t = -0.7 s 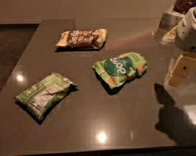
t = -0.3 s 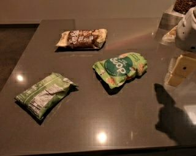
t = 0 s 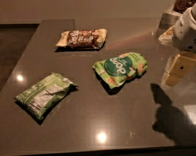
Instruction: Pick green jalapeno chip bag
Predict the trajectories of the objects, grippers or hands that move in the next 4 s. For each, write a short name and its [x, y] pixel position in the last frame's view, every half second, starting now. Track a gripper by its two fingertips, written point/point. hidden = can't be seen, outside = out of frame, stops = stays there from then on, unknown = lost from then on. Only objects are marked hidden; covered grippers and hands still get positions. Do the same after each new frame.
green jalapeno chip bag: [45, 94] [45, 94] [45, 94] [45, 94] [45, 94] [45, 94] [43, 98] [41, 96] [45, 80]
robot gripper: [164, 87]/[159, 39] [142, 86]/[136, 38] [117, 89]/[110, 42] [93, 97]/[85, 50] [75, 111]/[68, 65] [64, 113]/[57, 71] [58, 108]/[54, 83] [55, 96]/[54, 87] [57, 75]/[56, 68]

